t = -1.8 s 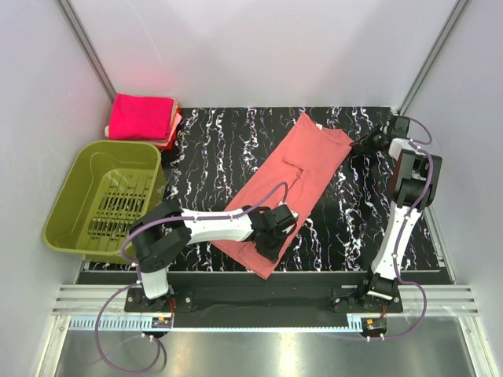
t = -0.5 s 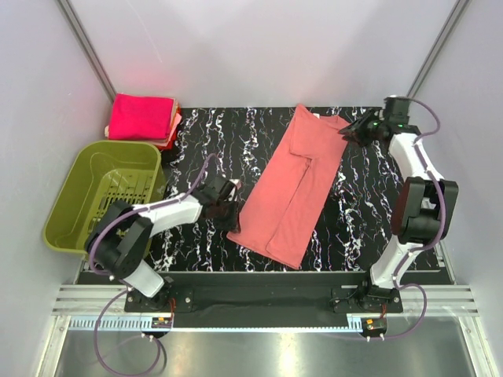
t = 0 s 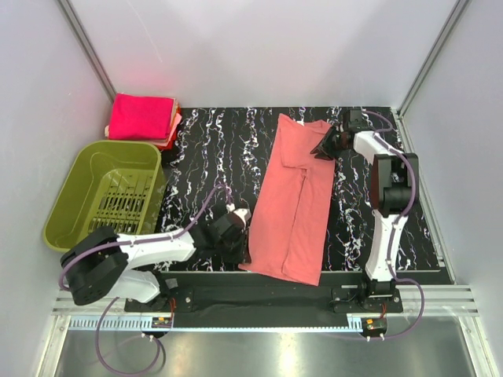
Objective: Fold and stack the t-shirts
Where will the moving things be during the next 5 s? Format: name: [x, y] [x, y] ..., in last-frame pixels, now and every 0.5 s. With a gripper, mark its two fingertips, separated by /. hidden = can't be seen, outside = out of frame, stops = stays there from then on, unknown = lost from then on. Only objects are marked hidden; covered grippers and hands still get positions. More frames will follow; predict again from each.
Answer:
salmon pink t-shirt: [296, 202] [289, 200] [285, 187] [285, 187] [282, 189] [279, 191] stops
robot's left gripper: [247, 260]/[250, 261] [244, 247]/[251, 248] [232, 246]/[241, 246] [240, 248]/[251, 249] [246, 252]/[253, 252] [242, 255]/[242, 255] [231, 259]/[236, 259] [228, 252]/[235, 253] [225, 254]/[236, 255] [232, 258]/[238, 258] [236, 258]/[236, 258]
robot's right gripper: [312, 154]/[315, 157] [298, 146]/[302, 148] [282, 132]/[285, 134] [294, 133]/[300, 138] [323, 234]/[329, 239] [320, 248]/[326, 253] [315, 256]/[317, 258] [308, 262]/[310, 263] [309, 257]/[316, 261] [309, 263]/[315, 266] [310, 264]/[310, 264]

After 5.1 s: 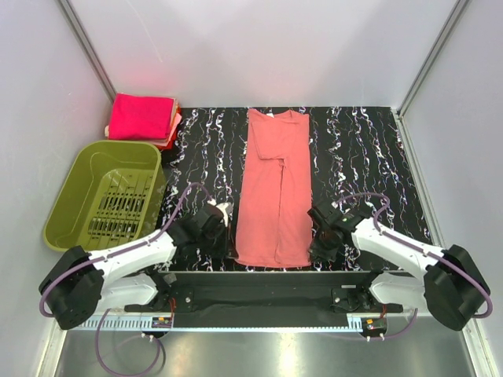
salmon pink t-shirt: [276, 192] [276, 178] [277, 168] [277, 160] stops
robot's left gripper: [237, 256]/[237, 256] [247, 221]/[247, 221] [251, 177]/[251, 177] [249, 157]/[249, 157] [247, 155]/[247, 155] [237, 151]/[245, 149] [253, 158]/[253, 157] [254, 150]/[255, 150] [247, 153]/[250, 152] [253, 158]/[256, 158] [244, 150]/[248, 149]
robot's right gripper: [311, 260]/[311, 260] [302, 225]/[302, 225] [306, 187]/[306, 187] [309, 162]/[309, 162] [308, 158]/[308, 158] [303, 154]/[309, 155] [300, 161]/[302, 161] [302, 150]/[304, 151] [302, 160]/[305, 161] [298, 161]/[300, 162] [301, 176]/[303, 177]

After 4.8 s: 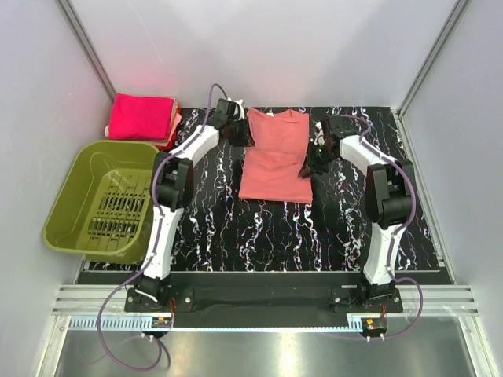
salmon pink t-shirt: [277, 157] [277, 157] [276, 159] [276, 160] [276, 160] [276, 160] [278, 171] [277, 190] [276, 190] [271, 176] [268, 169]
robot's left gripper: [250, 145]/[254, 145] [244, 161]/[249, 161] [246, 193]/[250, 193] [237, 195]/[246, 194] [234, 205]/[243, 202] [239, 203]/[240, 203] [244, 215]/[244, 215] [246, 237]/[246, 237] [242, 213]/[242, 213] [233, 161]/[233, 161] [233, 143]/[238, 141]
robot's right gripper: [300, 176]/[302, 177] [299, 180]/[302, 181] [303, 199]/[306, 200] [305, 198]/[313, 201] [304, 204]/[311, 209] [303, 203]/[308, 206] [313, 214]/[313, 214] [323, 223]/[323, 223] [320, 198]/[320, 198] [300, 149]/[300, 149] [292, 144]/[294, 145]

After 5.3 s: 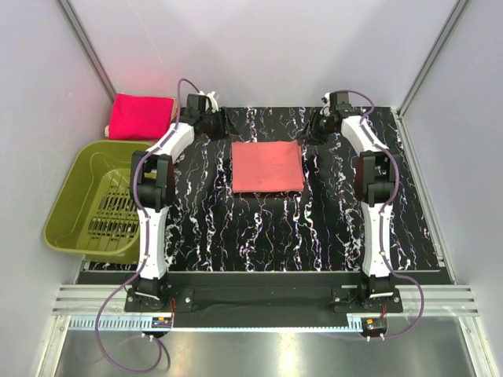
salmon pink t-shirt: [267, 167] [267, 168] [270, 177] stops
robot's left gripper: [230, 137]/[238, 134] [230, 157]/[238, 155] [233, 174]/[242, 172] [237, 172]/[246, 171] [230, 164]/[239, 162] [232, 163]/[242, 161] [235, 153]/[243, 151] [240, 150]/[247, 148] [238, 144]/[246, 140] [247, 172]/[255, 170] [240, 170]/[249, 168]
robot's right gripper: [297, 140]/[304, 144] [297, 170]/[305, 174] [294, 196]/[299, 199] [302, 171]/[311, 177] [309, 172]/[309, 172] [300, 151]/[304, 153] [304, 164]/[311, 167] [301, 183]/[304, 184] [302, 182]/[307, 184] [296, 182]/[296, 182] [299, 188]/[303, 189]

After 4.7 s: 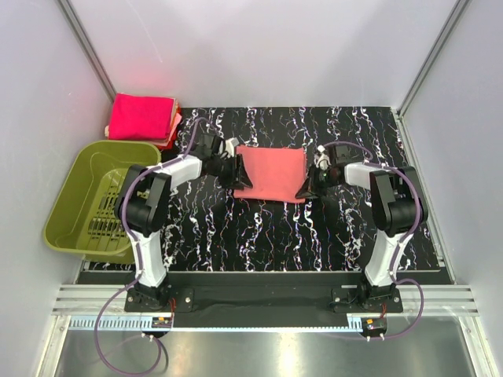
salmon pink t-shirt: [270, 174] [271, 174] [271, 174] [271, 174] [271, 173] [271, 173] [271, 171] [277, 166] [281, 165] stops
robot's left gripper: [244, 188]/[252, 186] [232, 146]/[241, 145] [237, 154]/[244, 153] [240, 148]/[244, 147] [245, 144]/[245, 144] [246, 142]/[246, 142] [248, 139]/[248, 139] [251, 135]/[255, 133] [240, 153]/[246, 151] [247, 181]/[252, 180] [232, 166]/[242, 161]
robot's right gripper: [297, 196]/[298, 196] [303, 163]/[308, 164] [303, 149]/[310, 149] [301, 142]/[307, 142] [301, 150]/[305, 151] [300, 151]/[305, 151] [304, 151]/[304, 151] [318, 153]/[318, 154] [318, 150]/[327, 156] [314, 159]/[322, 164] [312, 154]/[312, 154]

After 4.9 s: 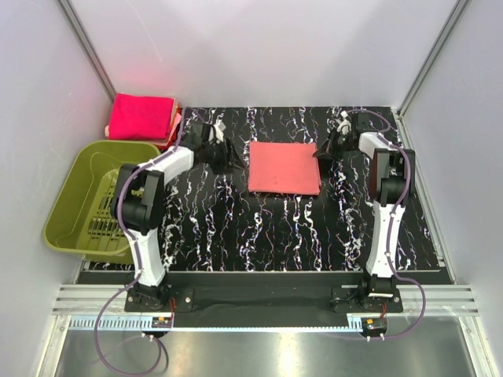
salmon pink t-shirt: [284, 168] [282, 168] [281, 168] [281, 168] [282, 170] [260, 164] [221, 149] [178, 127] [157, 112] [149, 108] [147, 110]
robot's left gripper: [235, 172]/[245, 168] [243, 166]/[252, 162] [244, 157]/[251, 154] [249, 157]/[253, 155] [253, 157]/[253, 157] [243, 146]/[243, 146] [212, 118]/[212, 118] [166, 93]/[166, 93] [153, 87]/[153, 87] [121, 81]/[121, 81] [122, 78]/[122, 78]
robot's right gripper: [314, 157]/[314, 157] [310, 155]/[310, 155] [310, 155]/[310, 155] [309, 156]/[309, 156] [312, 151]/[315, 155] [324, 140]/[327, 144] [321, 155]/[323, 158] [322, 146]/[324, 148] stops

